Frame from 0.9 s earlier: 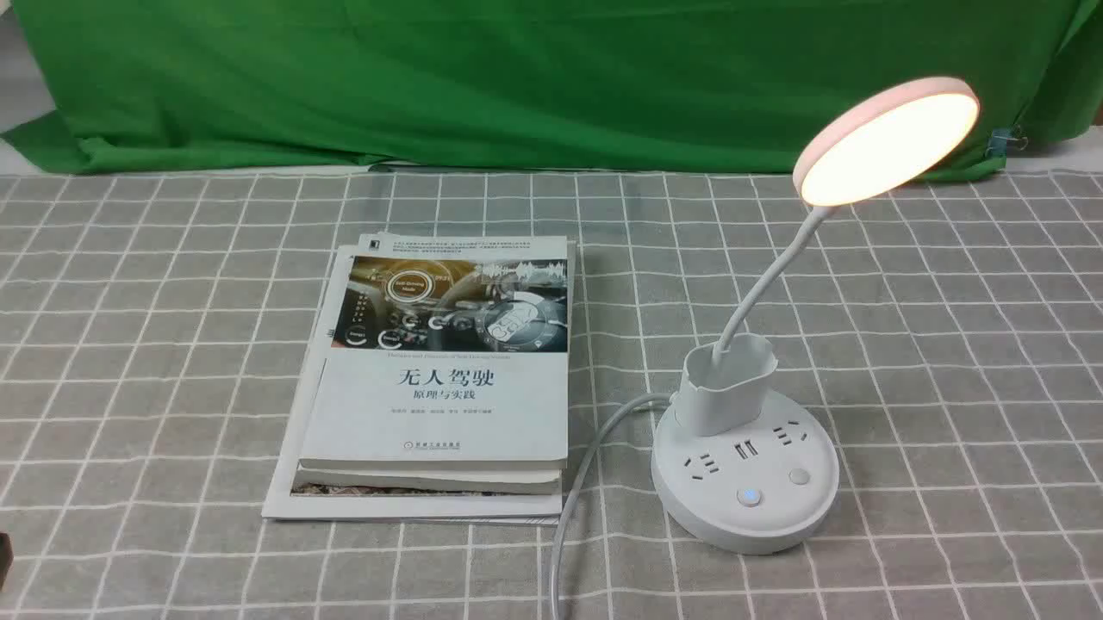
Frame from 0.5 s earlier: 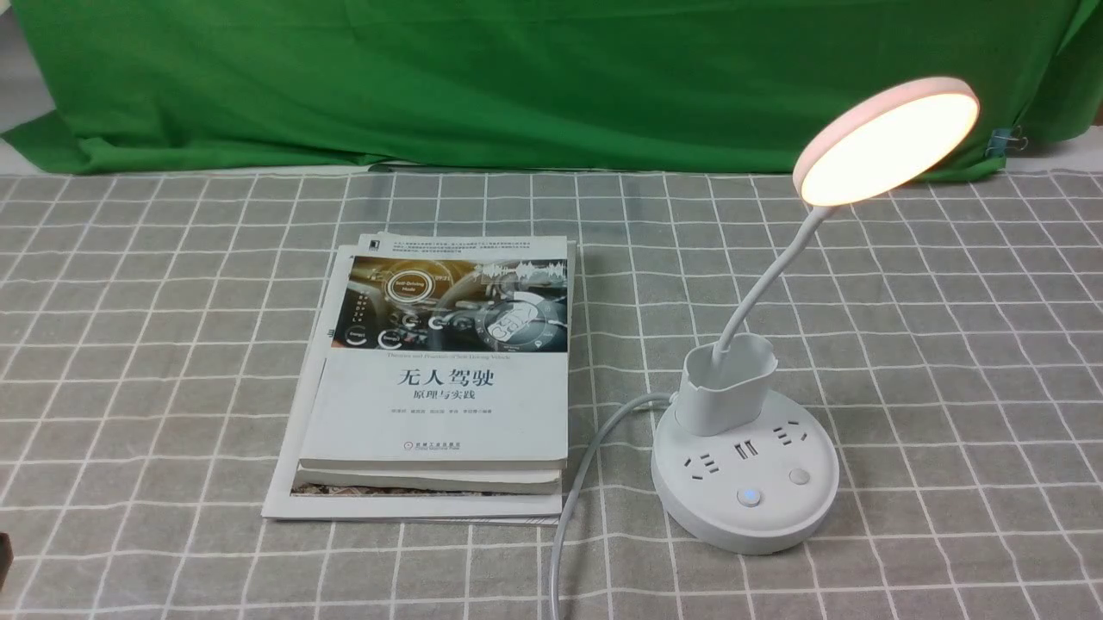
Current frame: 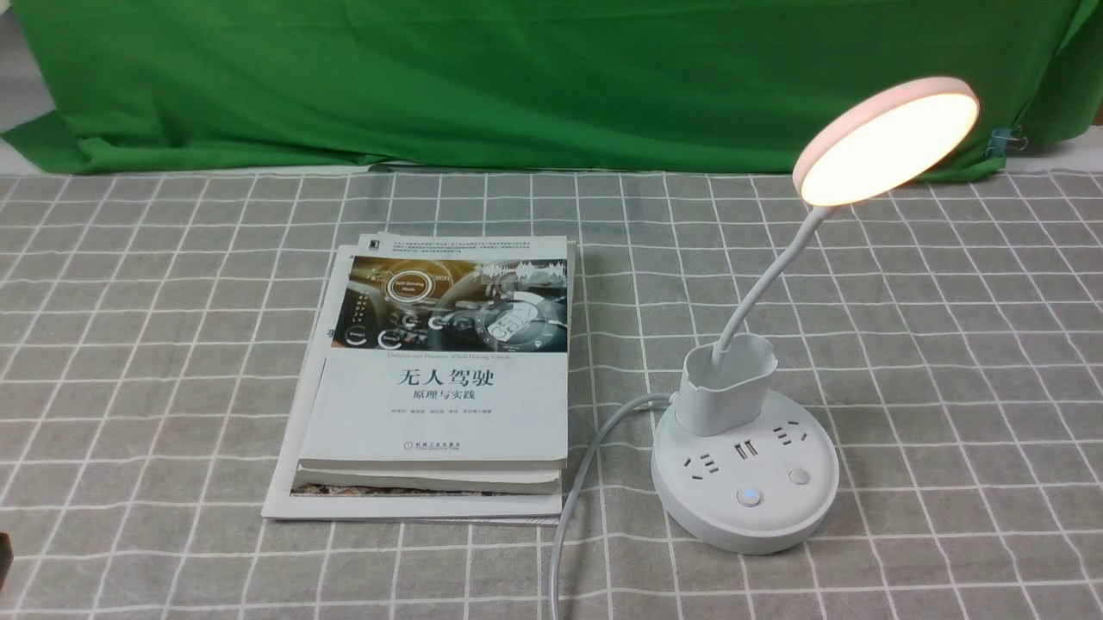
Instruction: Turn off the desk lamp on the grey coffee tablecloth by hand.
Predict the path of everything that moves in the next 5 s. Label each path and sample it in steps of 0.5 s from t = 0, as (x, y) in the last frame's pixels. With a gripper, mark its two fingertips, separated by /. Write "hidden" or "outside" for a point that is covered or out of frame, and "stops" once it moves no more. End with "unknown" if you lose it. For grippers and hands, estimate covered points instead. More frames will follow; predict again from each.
robot's right gripper: outside outside outside (1065, 474)/(1072, 475) (853, 450)/(859, 448) (806, 443)/(812, 442) (789, 459)/(795, 458) (796, 424)/(802, 423) (792, 458)/(798, 457) (798, 436)/(805, 434) (803, 446)/(810, 445)

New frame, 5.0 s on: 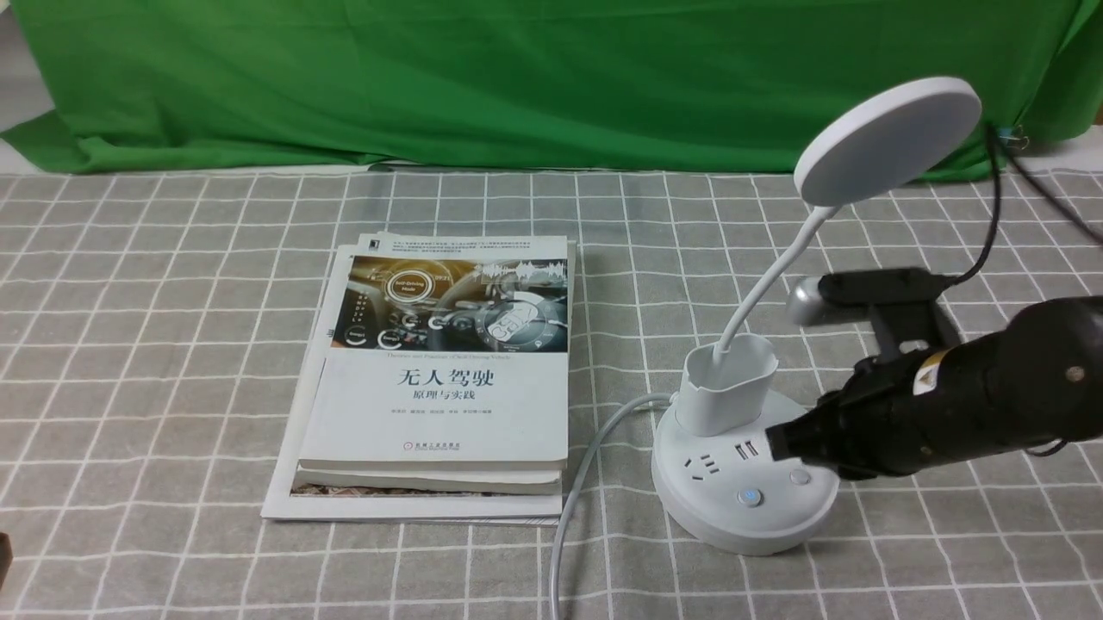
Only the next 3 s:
robot's right gripper: (803, 446)/(810, 445) (1010, 294)/(1021, 292) outside outside outside outside outside

